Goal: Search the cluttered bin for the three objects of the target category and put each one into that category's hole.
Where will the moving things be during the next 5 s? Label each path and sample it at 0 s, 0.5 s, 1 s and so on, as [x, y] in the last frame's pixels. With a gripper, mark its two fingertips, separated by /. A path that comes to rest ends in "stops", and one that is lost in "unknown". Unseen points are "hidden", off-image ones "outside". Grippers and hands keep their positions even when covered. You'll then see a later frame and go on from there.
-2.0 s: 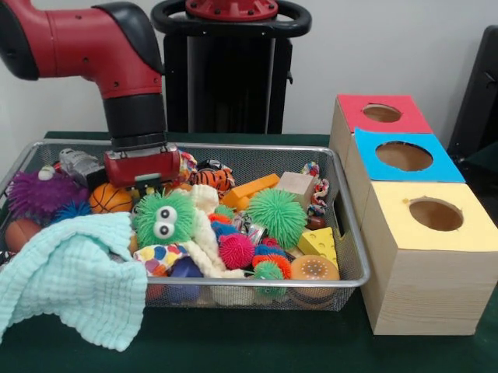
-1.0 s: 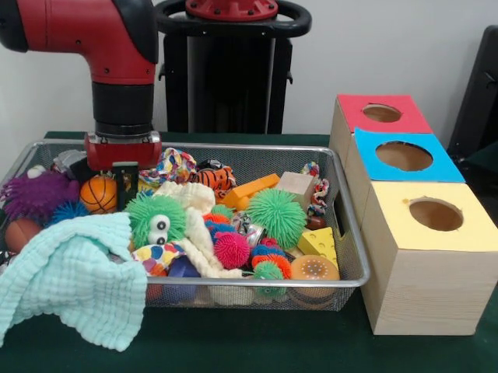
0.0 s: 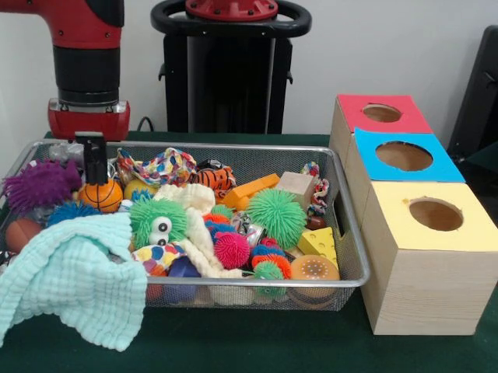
mint green cloth: [75, 276] [75, 276] [75, 276] [75, 276] [75, 276] [75, 276] [75, 276] [74, 276] [63, 277] [53, 278] [54, 278]
gripper: [94, 184]/[94, 184] [104, 187]/[104, 187] [124, 192]/[124, 192] [148, 191]/[113, 196] [142, 195]/[107, 200] [141, 210]/[107, 214] [131, 226]/[99, 228] [100, 237]/[69, 236] [52, 235]/[19, 232] [25, 241]/outside [50, 250]/[20, 251]

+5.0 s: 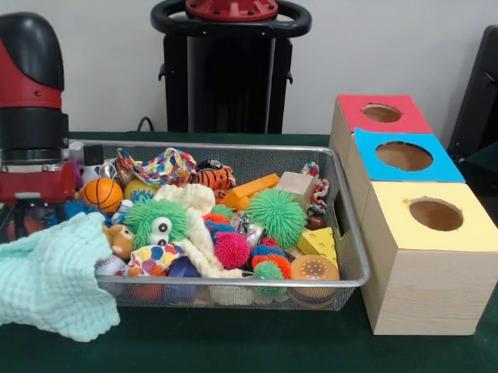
mint green cloth: [54, 278] [57, 272] [57, 266] [75, 250] [107, 229] [124, 221] [138, 211] [158, 200] [166, 196] [167, 193] [164, 191]
green spiky toy with big eyes: [156, 222] [174, 221] [177, 220] [182, 219] [187, 216] [190, 215] [188, 216] [189, 217] [187, 218] [184, 219] [177, 221]
small orange basketball: [102, 196] hidden [116, 205] [118, 201] [119, 197] [123, 197] [124, 198] hidden hidden hidden hidden
blue spiky ball: [81, 221] [88, 228] [89, 223] [90, 220] [96, 219] [102, 217] stops
gripper: [52, 251]/[22, 252] [119, 250]/[91, 254] [132, 239]/[104, 243] [153, 224]/[125, 229] [188, 212]/[161, 217] [194, 199]/[167, 203] [211, 192]/[185, 196] [237, 193]/[211, 196] [241, 188]/[215, 191] [246, 183]/[220, 185] [238, 164]/[212, 166]

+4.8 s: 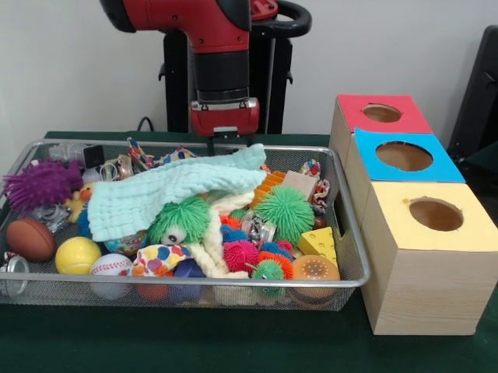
gripper: [243, 174]/[217, 176] [230, 142]/[204, 143] [213, 123]/[187, 123] [190, 127]/[164, 127] [157, 131]/[130, 130] [112, 133]/[84, 130] [80, 140]/[51, 136] [71, 151]/[40, 148] [73, 164]/[42, 162] [82, 194]/[50, 194] [77, 204]/[45, 204]

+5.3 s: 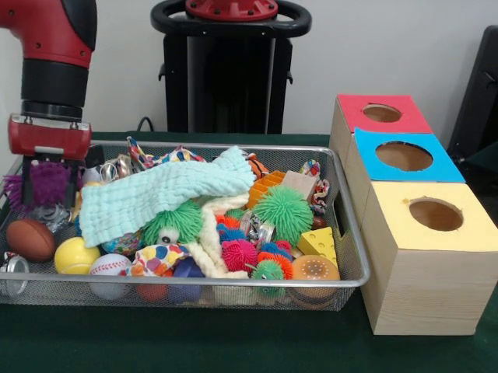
purple spiky toy: [42, 186] [42, 186] [45, 185] [49, 182] [58, 176] [72, 168] [74, 165] [68, 168] [63, 179] [67, 185] [62, 188]
gripper: [66, 207]/[34, 206] [36, 208]/[2, 205] [34, 214]/[3, 211] [47, 213]/[17, 210] [69, 198]/[40, 193] [94, 186]/[66, 181] [97, 179]/[70, 175] [83, 177]/[55, 173] [76, 185]/[47, 183] [103, 198]/[73, 198] [122, 205]/[93, 206]

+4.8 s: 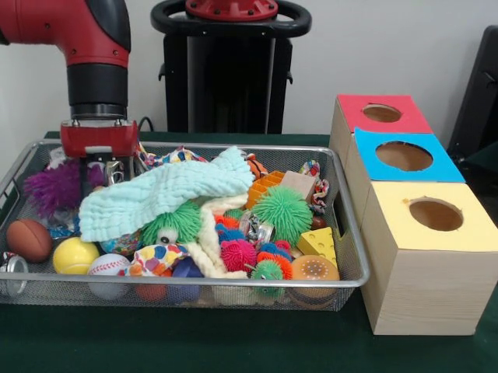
mint green cloth: [160, 194] [170, 191] [169, 193] [165, 196] [163, 197] [163, 197] [163, 197] [163, 197] [164, 197] [185, 191] [197, 181]
purple spiky toy: [61, 187] [62, 188] [62, 188] [62, 188] [61, 189] [65, 191] [69, 196] [71, 199] [83, 202] [142, 186] [161, 176]
green spiky toy with big eyes: [171, 222] [171, 222] [171, 222] [171, 222] [171, 222] [171, 222] [171, 222] [171, 222] [171, 222] [181, 222] [182, 218]
blue spiky ball: [100, 218] [103, 218] [101, 219] [101, 219] [100, 219] [100, 219] [100, 219] [100, 219] [105, 220] [123, 222] [126, 216]
gripper: [118, 204]/[89, 205] [143, 204]/[114, 204] [143, 193]/[114, 193] [76, 175]/[46, 172] [56, 173]/[27, 169] [73, 192]/[45, 190] [76, 200]/[48, 200] [64, 202]/[64, 202] [81, 205]/[81, 205] [148, 205]/[148, 205] [183, 182]/[183, 182]

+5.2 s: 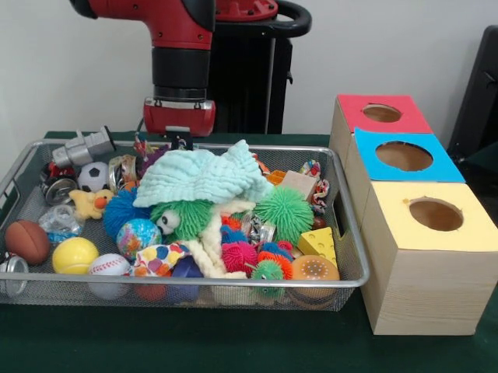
mint green cloth: [202, 177] [198, 181] [196, 183] [194, 184] [190, 186] stops
purple spiky toy: [168, 172] [159, 173] [151, 174] [148, 174] [142, 175] stops
gripper: [180, 178]/[180, 178] [166, 178]/[166, 178] [177, 178]/[150, 177] [167, 174]/[140, 172] [113, 157]/[85, 153] [87, 158]/[58, 155] [88, 185]/[57, 183] [85, 204]/[52, 203] [65, 222]/[32, 220] [48, 233]/[16, 230] [33, 230]/[4, 227]

